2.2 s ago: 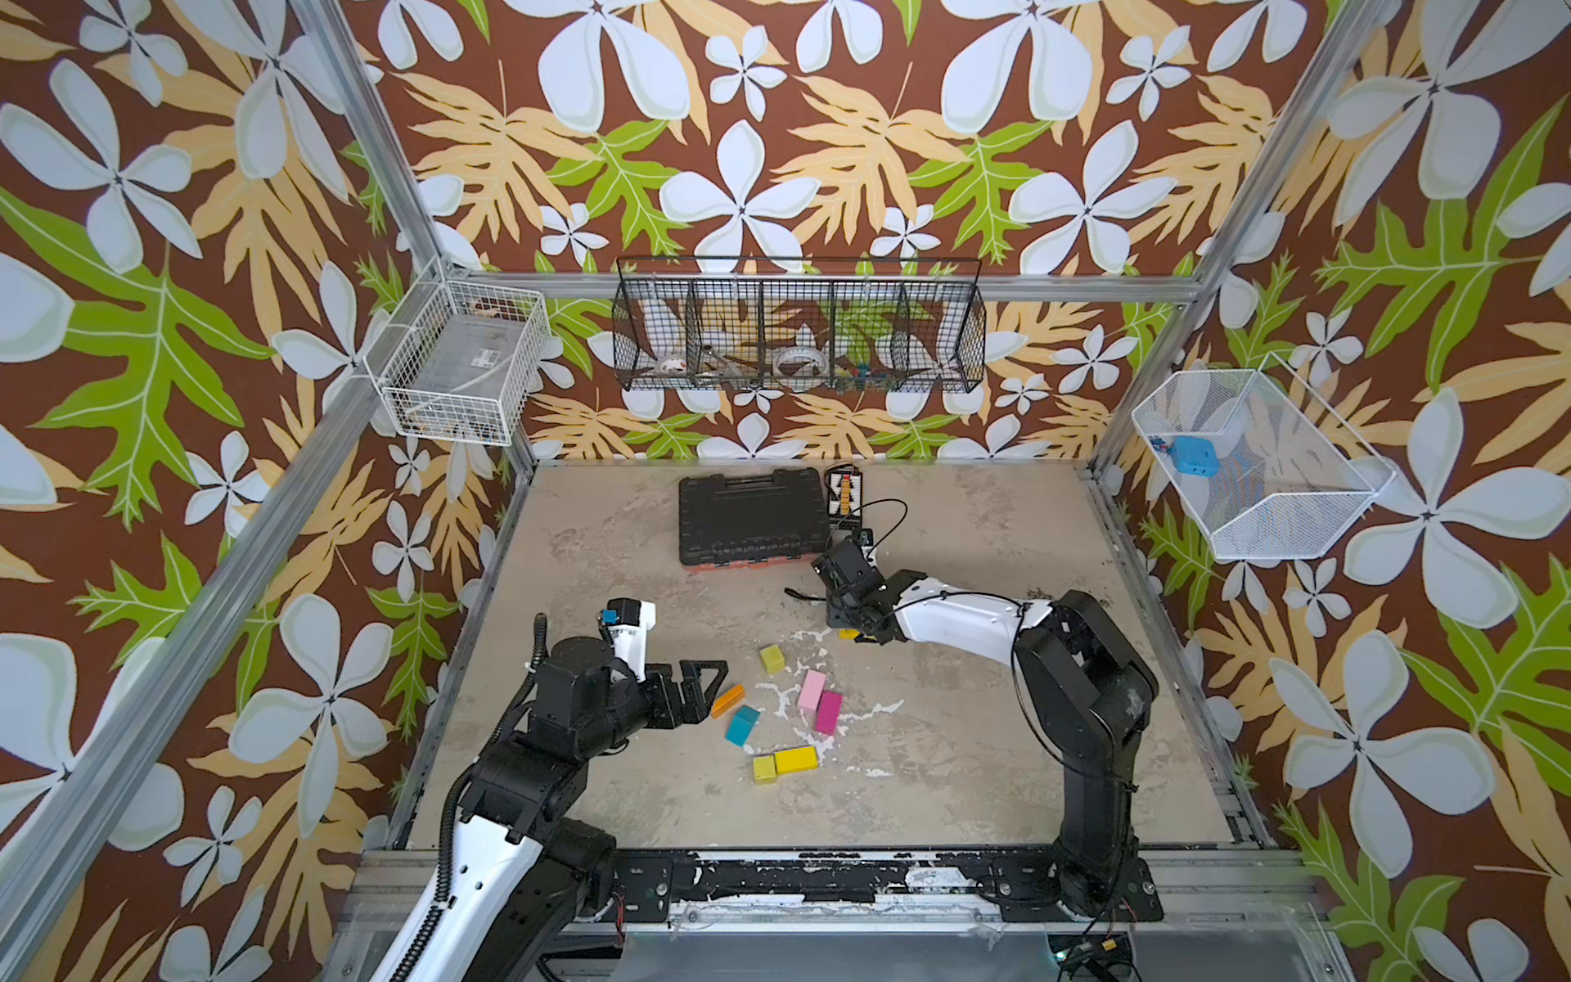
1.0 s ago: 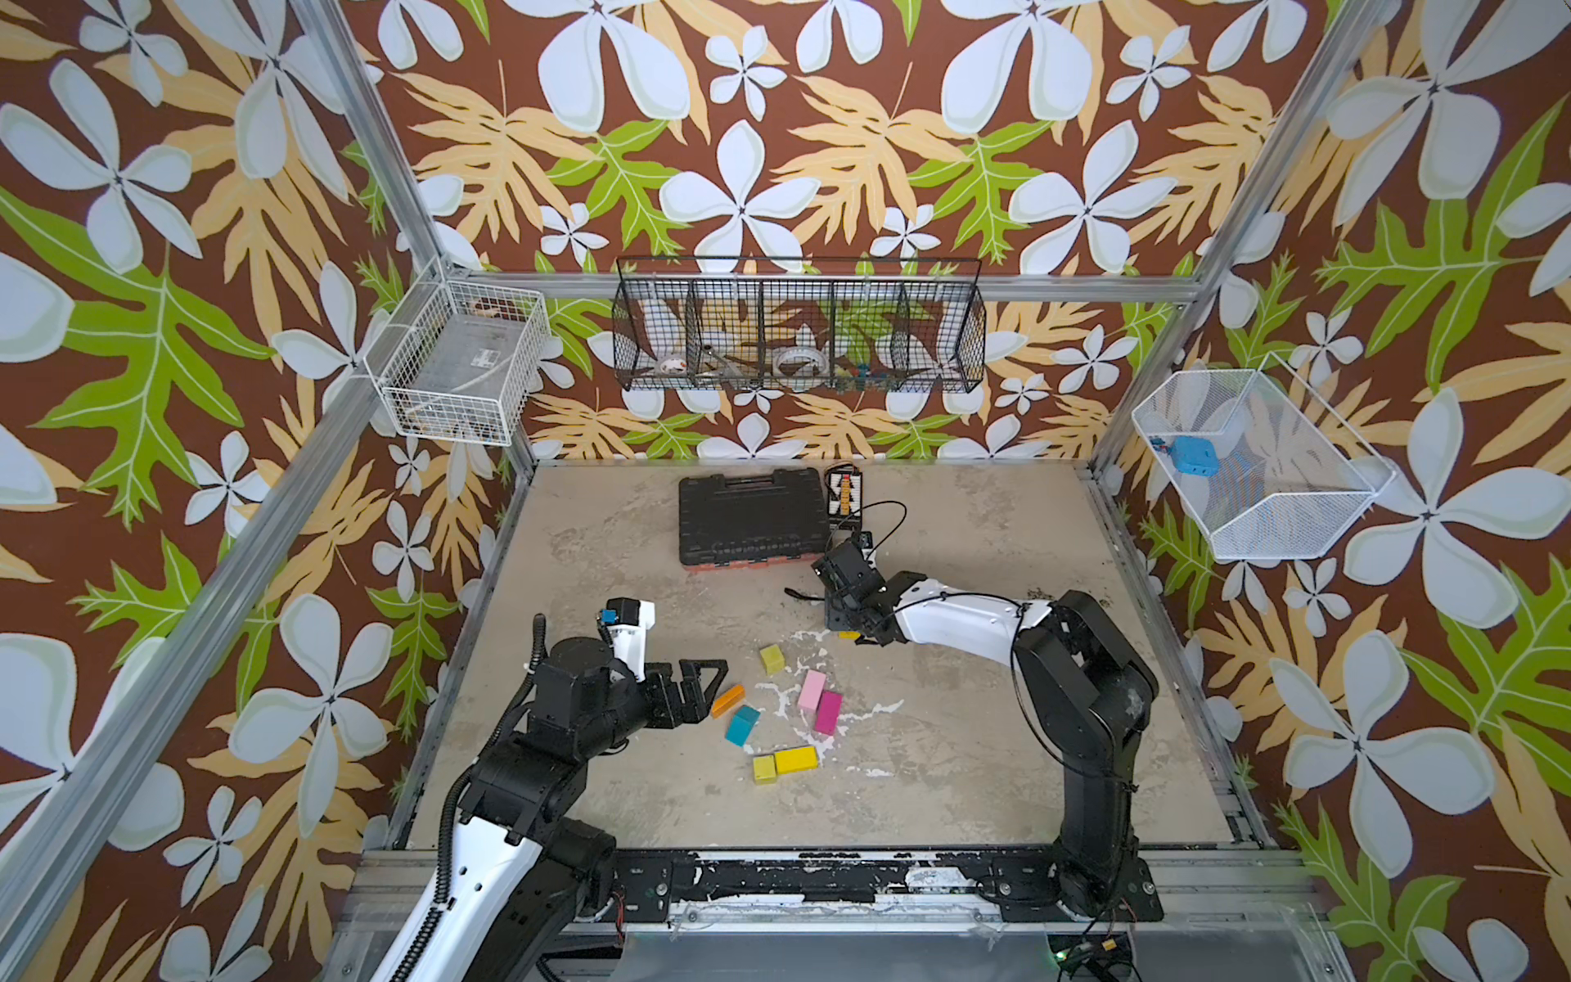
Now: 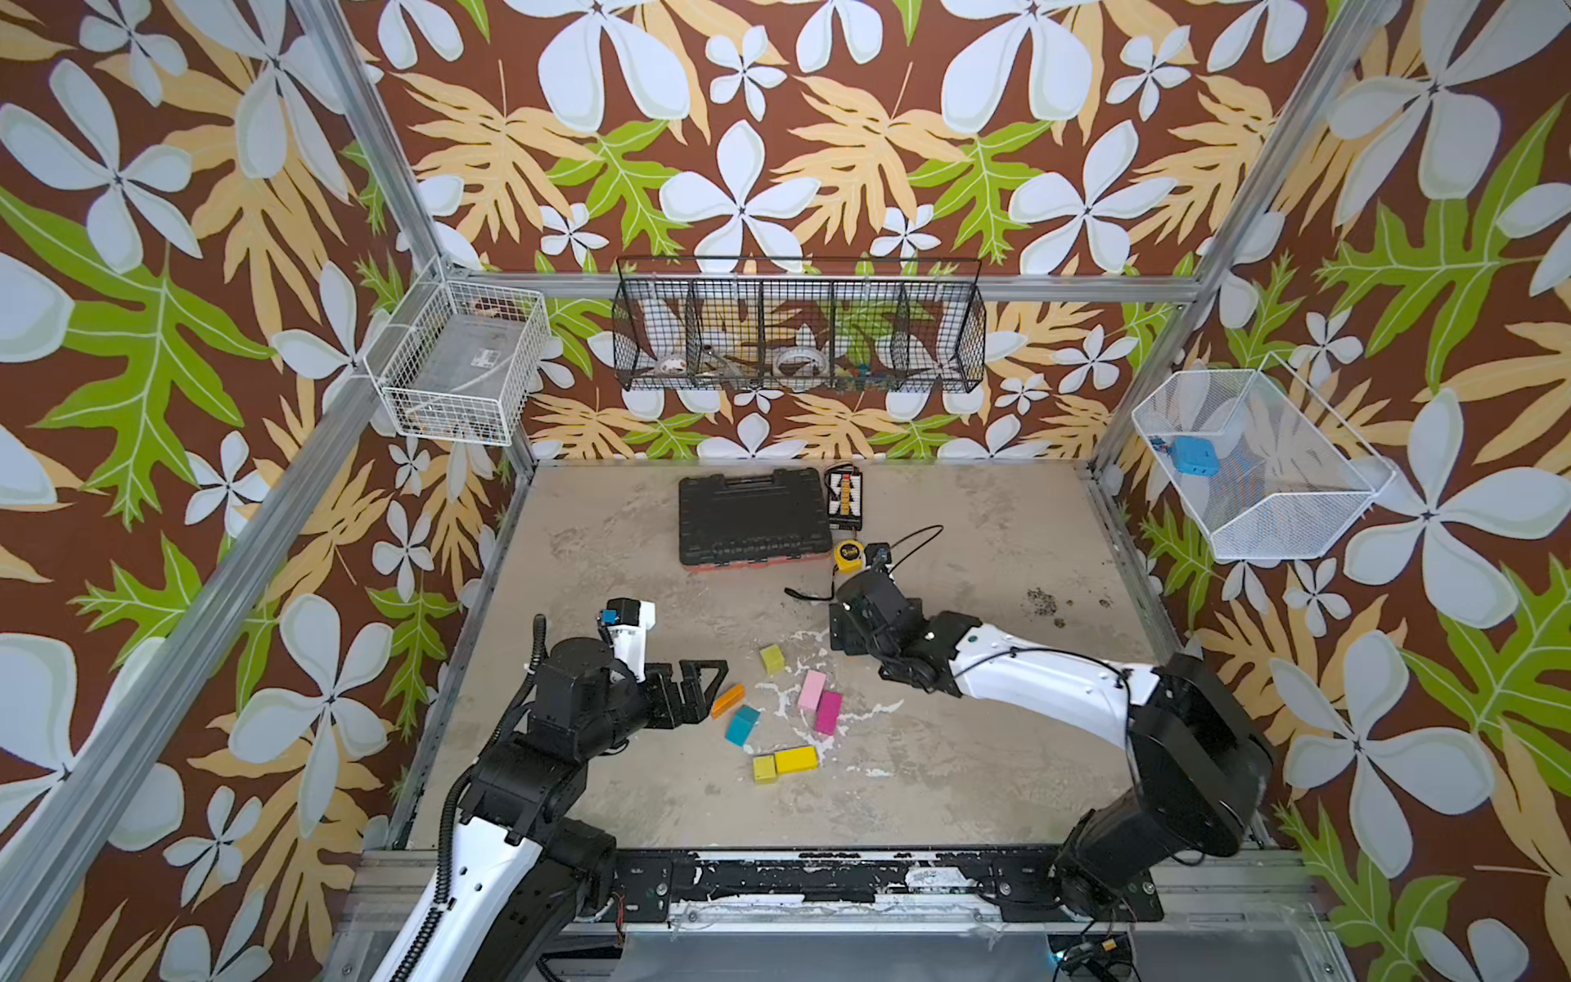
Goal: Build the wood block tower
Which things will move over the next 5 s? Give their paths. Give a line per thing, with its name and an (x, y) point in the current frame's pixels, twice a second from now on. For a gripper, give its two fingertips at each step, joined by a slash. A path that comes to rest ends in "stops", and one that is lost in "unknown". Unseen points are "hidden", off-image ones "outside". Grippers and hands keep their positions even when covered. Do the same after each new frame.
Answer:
robot's right gripper: (837, 613)/(891, 610) (817, 702)/(861, 673) (801, 715)/(839, 680) (802, 732)/(834, 695) (807, 739)/(831, 705) (804, 746)/(828, 710) (805, 732)/(824, 705) (821, 703)/(849, 683) (857, 679)/(891, 668) (885, 630)/(921, 621) (925, 624)/(961, 615)

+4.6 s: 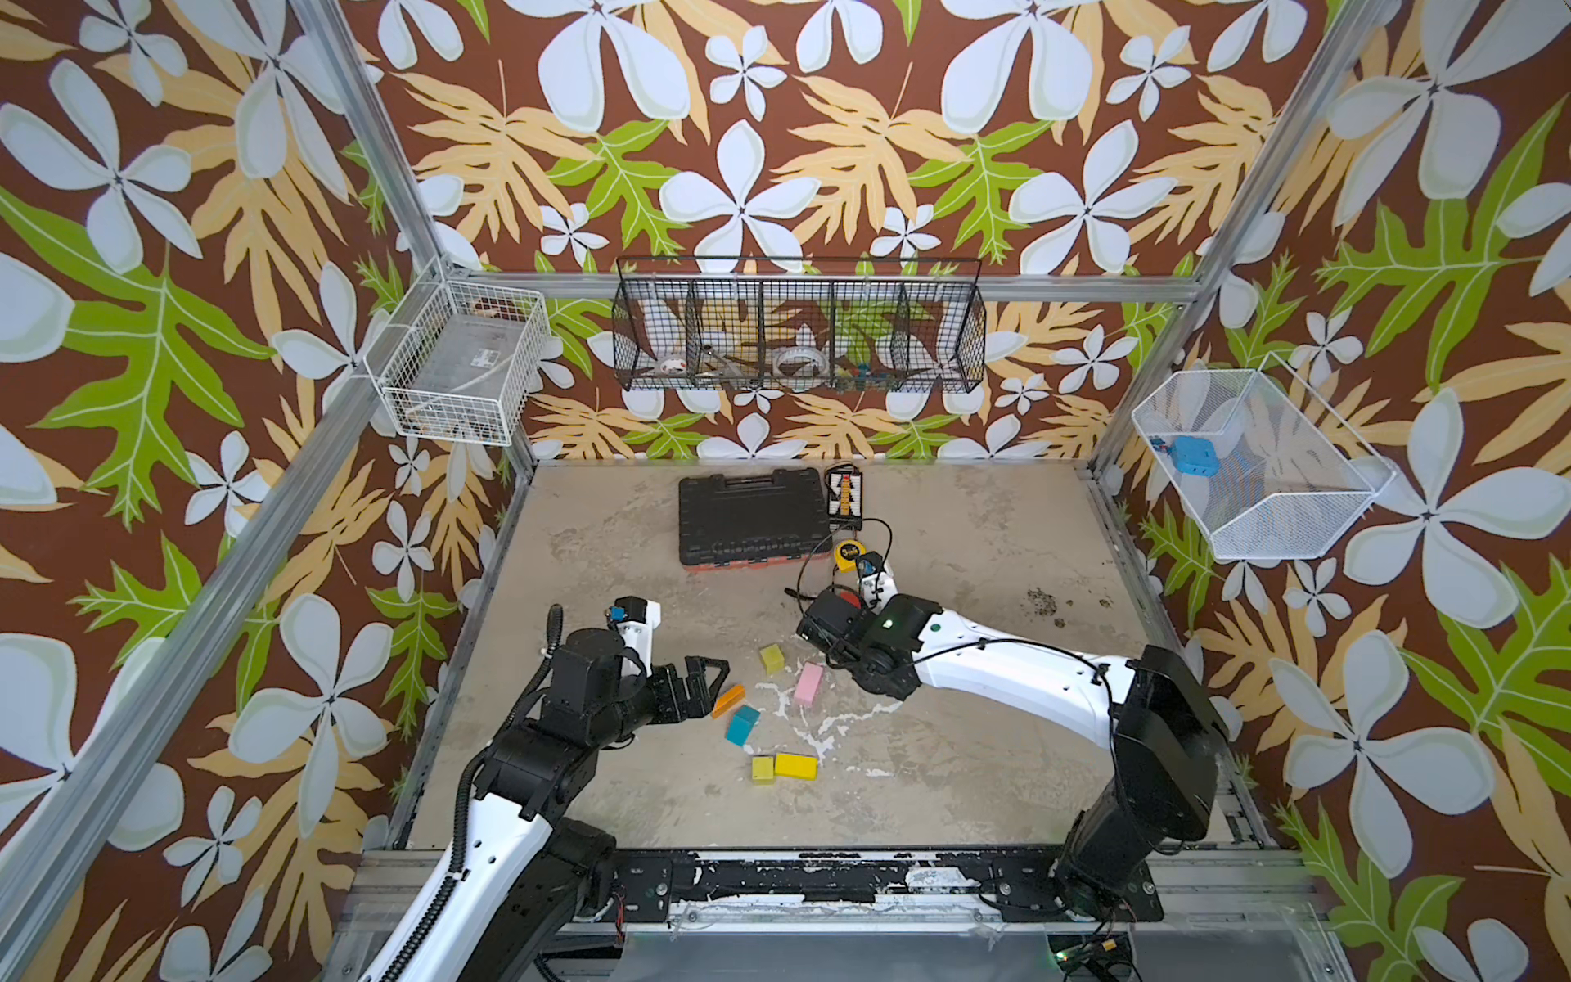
robot's right gripper: (891, 627)/(926, 617) (934, 625)/(970, 617) (959, 641)/(997, 643) (918, 654)/(951, 657) (859, 622)/(892, 624) (846, 613)/(879, 616) stops

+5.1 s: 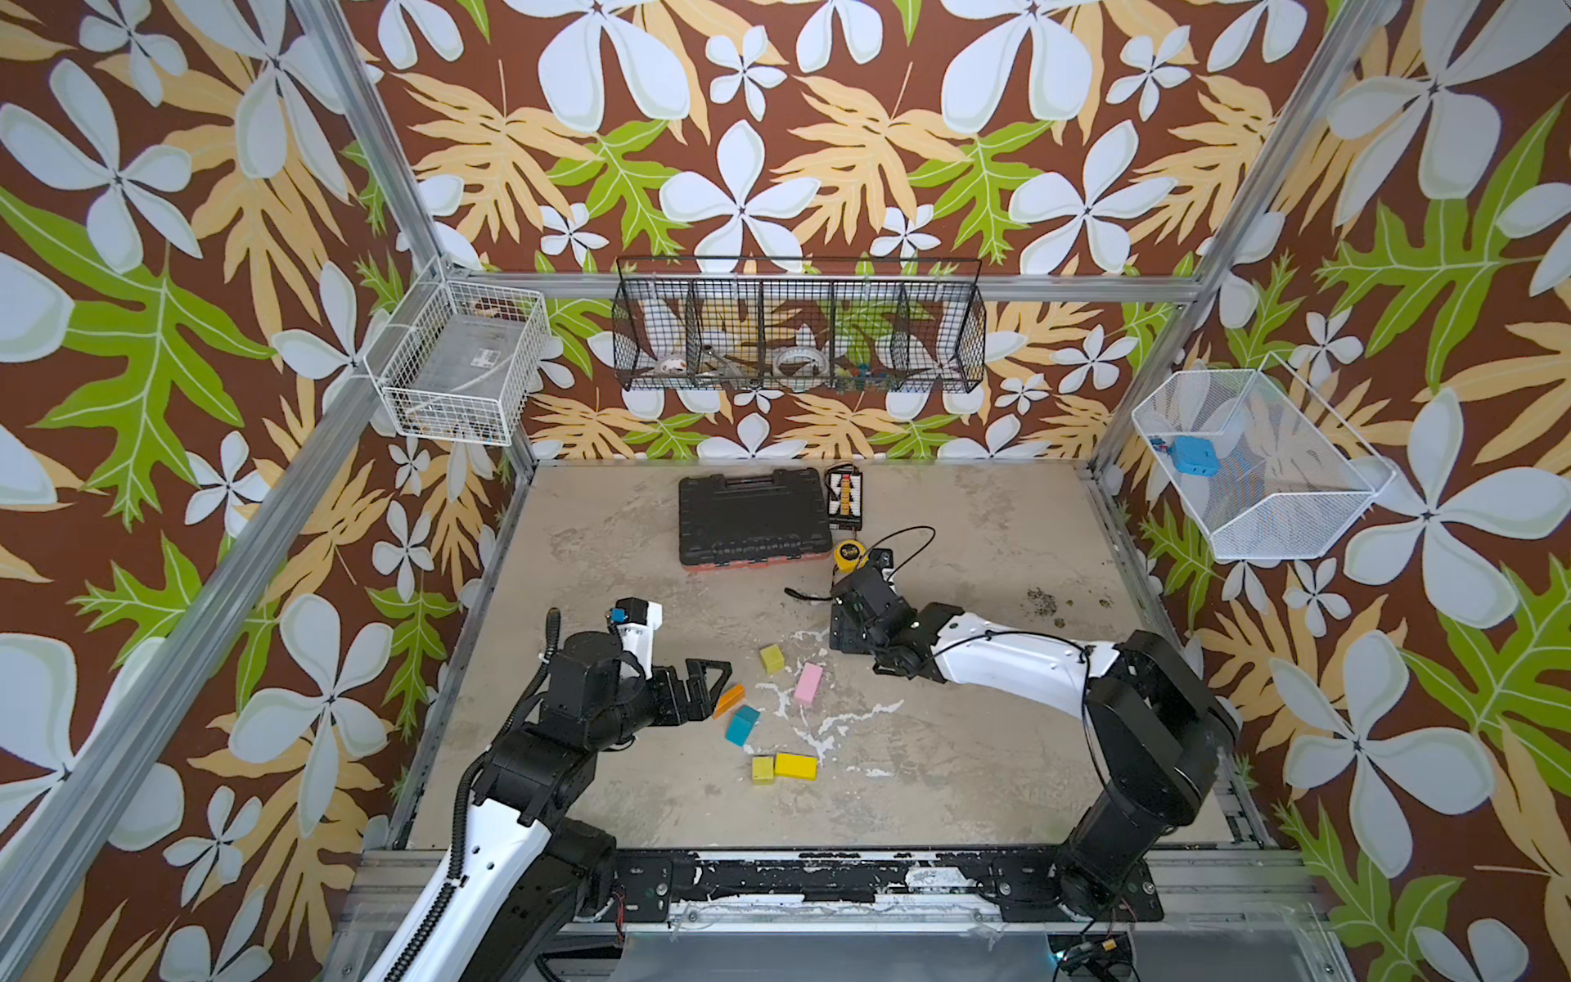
robot's right gripper: (837, 620)/(886, 623) (852, 639)/(890, 640) (843, 632)/(879, 633) (842, 629)/(877, 630) (849, 629)/(885, 630) (847, 678)/(893, 671) (804, 697)/(846, 680) (768, 693)/(803, 676) (771, 692)/(813, 668) (785, 693)/(829, 670) (787, 701)/(832, 678)

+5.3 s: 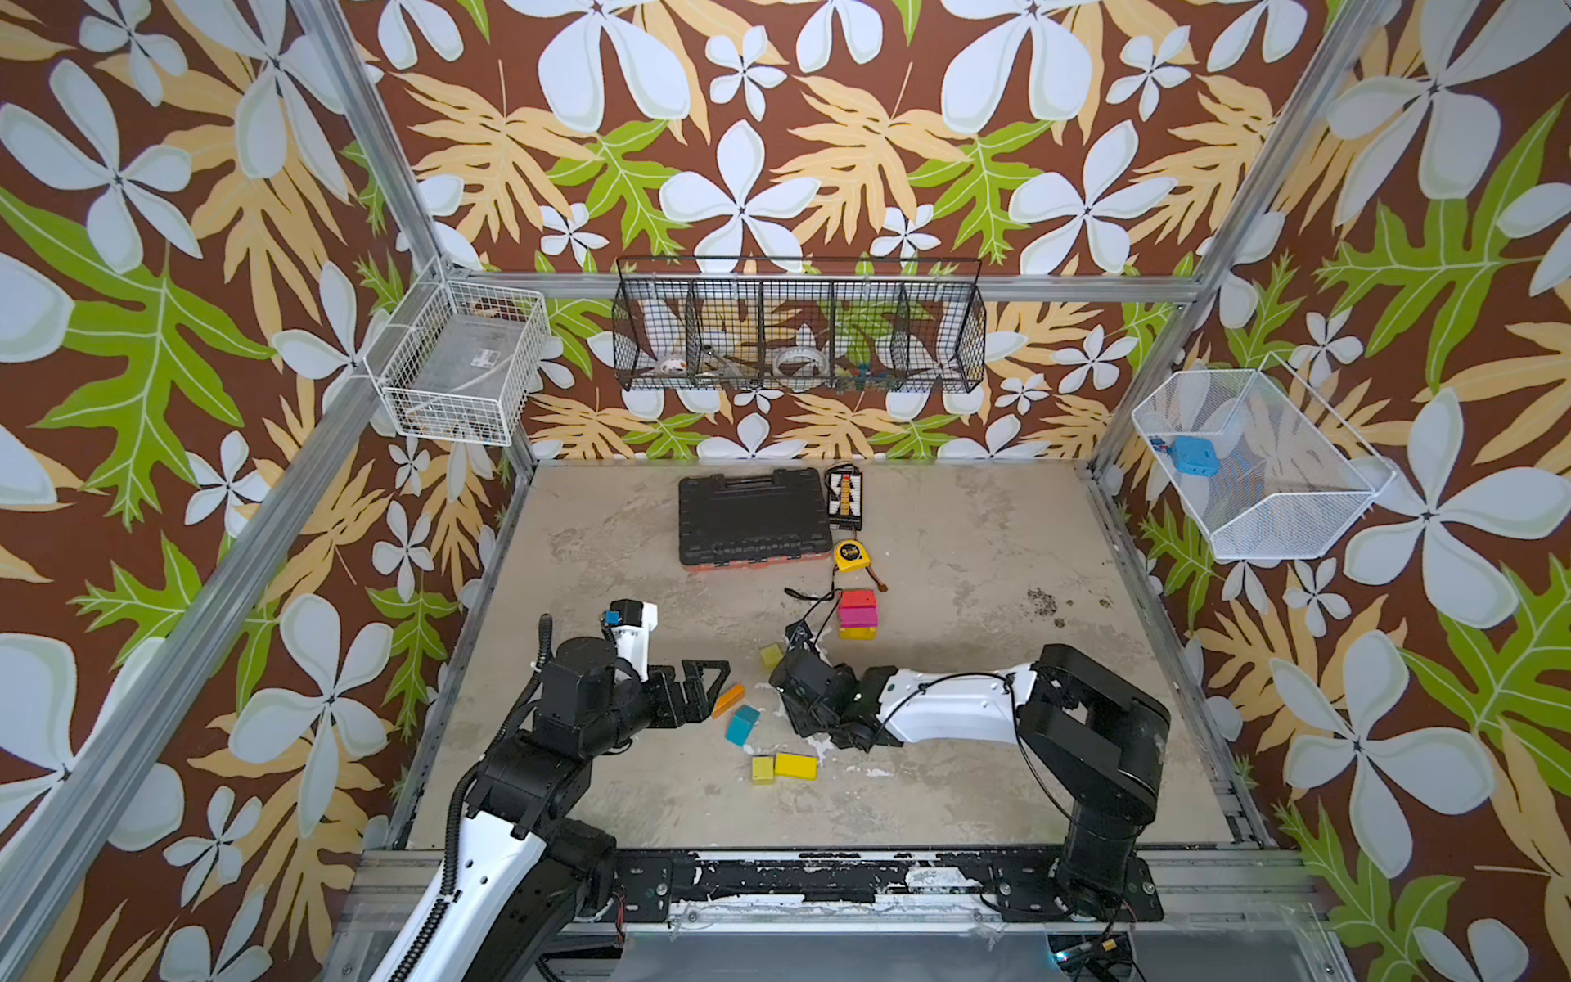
robot's right gripper: (793, 698)/(827, 682) (793, 687)/(829, 674) (803, 671)/(833, 662) (802, 670)/(820, 665) (823, 674)/(838, 669) (839, 656)/(855, 651) (874, 609)/(890, 608) (863, 598)/(878, 598) stops

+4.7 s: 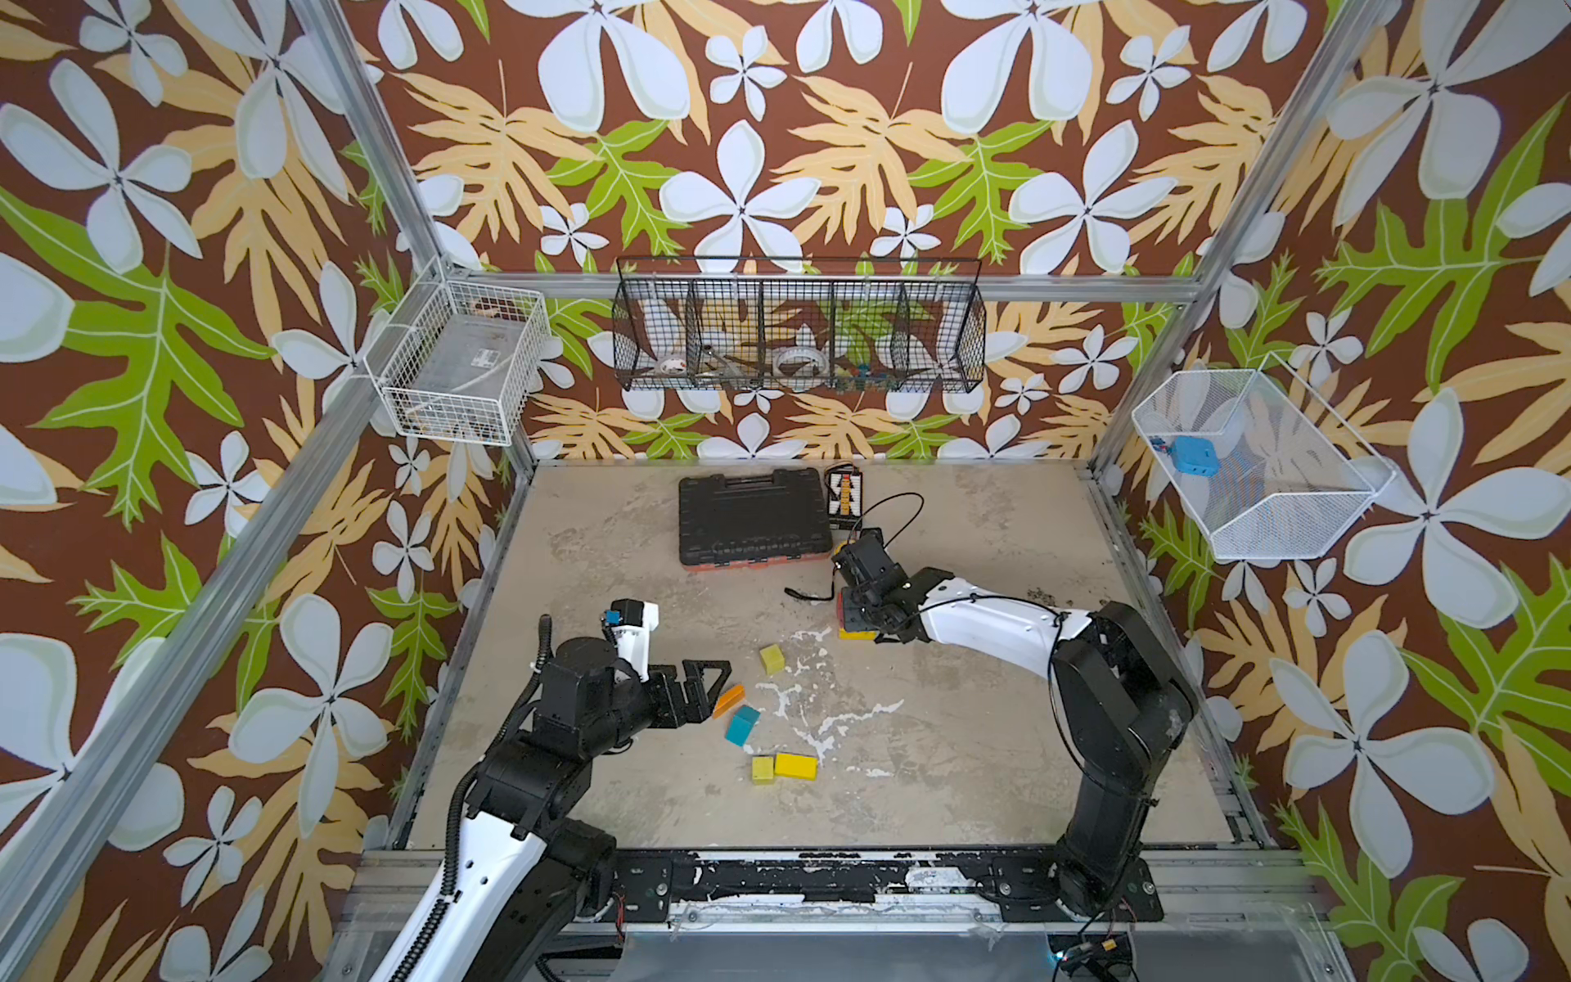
robot's right gripper: (859, 605)/(873, 604) (855, 609)/(879, 607) (857, 608)/(889, 607) (809, 696)/(856, 672) (772, 747)/(809, 713) (764, 769)/(796, 737) (778, 778)/(807, 749) (771, 780)/(792, 759) (774, 778)/(790, 762) (794, 748)/(806, 738) (825, 665)/(839, 660)

